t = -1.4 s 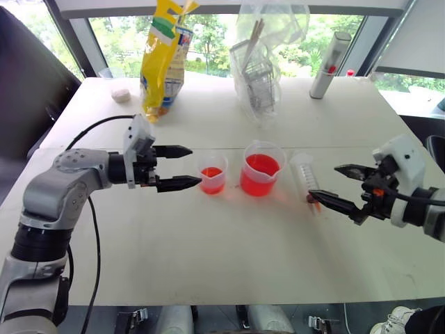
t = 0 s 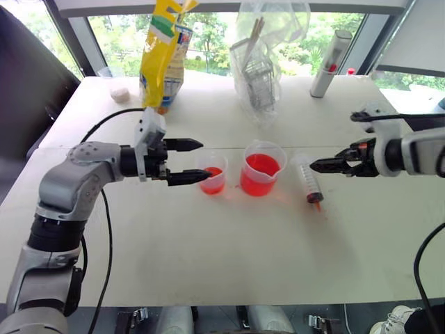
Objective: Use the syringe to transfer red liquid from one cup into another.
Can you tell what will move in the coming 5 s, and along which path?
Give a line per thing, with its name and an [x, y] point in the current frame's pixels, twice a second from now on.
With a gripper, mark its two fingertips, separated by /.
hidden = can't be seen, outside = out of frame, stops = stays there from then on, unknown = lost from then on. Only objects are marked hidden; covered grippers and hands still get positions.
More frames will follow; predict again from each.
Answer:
clear plastic syringe: [308, 179] [309, 179] [310, 179] [312, 108] [290, 94] [271, 124] [267, 135] [266, 136] [268, 135] [269, 128] [268, 128]
left gripper: [204, 145]/[212, 174] [204, 147]/[214, 176] [204, 148]/[214, 177] [207, 122]/[218, 151] [218, 93]/[228, 123] [247, 80]/[256, 111] [267, 87]/[274, 110] [280, 100]/[282, 104] [281, 97]/[283, 102] [282, 86]/[284, 90] [277, 78]/[282, 86]
right gripper: [309, 166]/[315, 163] [302, 174]/[310, 167] [296, 180]/[309, 168] [296, 111]/[317, 100] [274, 97]/[298, 90] [256, 125]/[278, 122] [253, 136]/[275, 133] stops

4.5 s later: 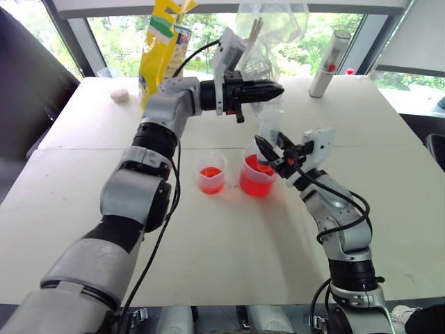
clear plastic syringe: [269, 128] [268, 128] [258, 128] [235, 120] [212, 112] [207, 123] [207, 125] [205, 127] [203, 131] [213, 117] [233, 102]
left gripper: [282, 86]/[284, 90] [277, 78]/[282, 86] [249, 54]/[263, 80] [219, 64]/[231, 90] [188, 74]/[200, 99] [201, 57]/[210, 81] [206, 76]/[209, 83] [207, 85]/[209, 90] [205, 91]/[207, 96] [196, 90]/[206, 110] [180, 111]/[193, 133]
right gripper: [254, 135]/[277, 131] [253, 137]/[275, 133] [244, 140]/[265, 135] [221, 132]/[242, 125] [198, 123]/[219, 114] [194, 135]/[214, 125] [195, 138]/[214, 128] [192, 138]/[211, 128] [190, 139]/[210, 129] [199, 122]/[219, 113] [219, 105]/[239, 98]

